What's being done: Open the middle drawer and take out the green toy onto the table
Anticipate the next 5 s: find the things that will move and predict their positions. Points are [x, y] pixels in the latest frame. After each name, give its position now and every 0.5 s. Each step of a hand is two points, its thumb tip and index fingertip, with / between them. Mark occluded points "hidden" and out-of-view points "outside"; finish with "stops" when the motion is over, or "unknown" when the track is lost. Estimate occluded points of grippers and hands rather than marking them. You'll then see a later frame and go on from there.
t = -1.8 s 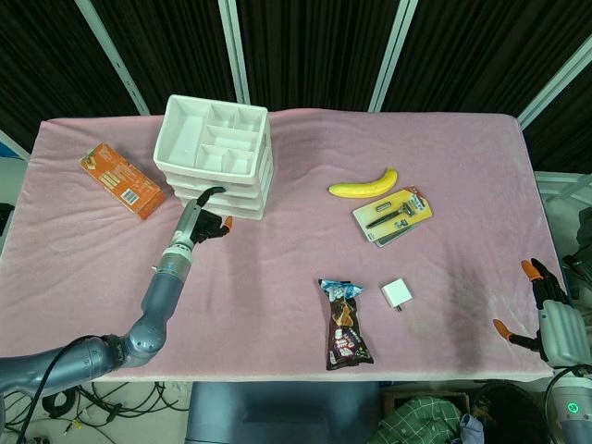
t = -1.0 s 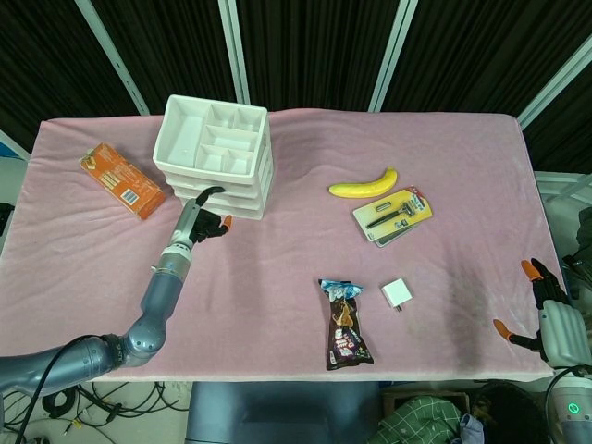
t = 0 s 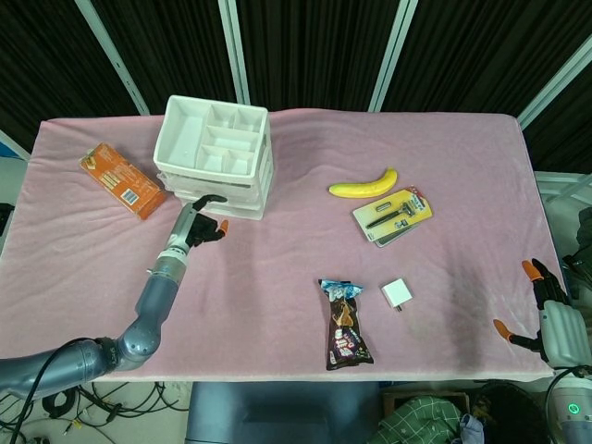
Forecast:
clear plastic drawer: [214, 172] [214, 172] [214, 172] [214, 172] [214, 172] [213, 174] [210, 181] [207, 190] [203, 200] [201, 206] [201, 207]
small green toy: hidden hidden hidden hidden hidden [209, 180] [207, 186] [203, 194] [199, 201] [197, 207] [198, 208]
small orange cap: hidden hidden hidden hidden hidden hidden [174, 174] [172, 179] [169, 186] [168, 191] [168, 193]
teal binder clip: hidden hidden hidden hidden hidden hidden [178, 188] [175, 195] [172, 202] [170, 208] [170, 209]
left hand: [226, 221]/[227, 200] [219, 226]/[221, 204] [205, 224]/[210, 192] [196, 210]/[204, 177] [193, 212]/[200, 179] [192, 213]/[197, 193] [191, 214]/[196, 203] [186, 222]/[191, 213] [180, 231]/[185, 222] [176, 237]/[181, 228] [177, 239]/[181, 219]

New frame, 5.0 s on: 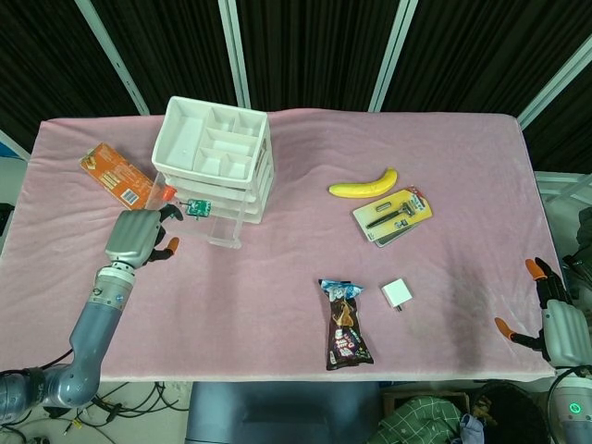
small green toy: [198, 208] [198, 208] [198, 208] [198, 208] [198, 208] [198, 208] [199, 208] [199, 207] [197, 203] [182, 223] [172, 264]
left hand: [177, 239]/[181, 219] [177, 230]/[182, 194] [178, 224]/[182, 188] [182, 223]/[185, 192] [189, 226]/[194, 195] [192, 228]/[198, 197] [195, 224]/[200, 198] [194, 220]/[199, 198] [191, 214]/[196, 194] [176, 233]/[183, 213] [166, 273]/[174, 254]

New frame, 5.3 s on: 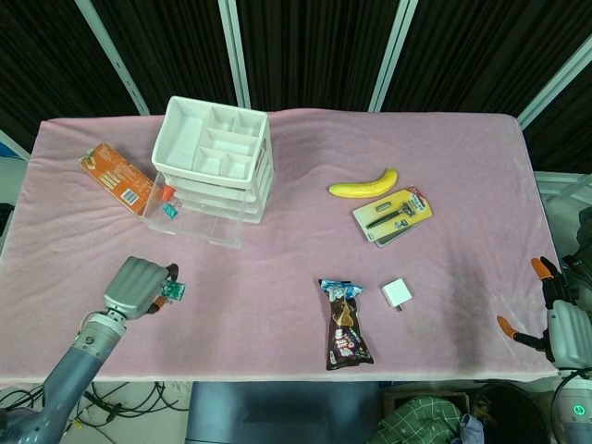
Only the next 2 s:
left hand: [165, 298]/[173, 281] [174, 303]/[182, 285] [175, 308]/[185, 280] [158, 311]/[173, 259] [103, 325]/[106, 261]

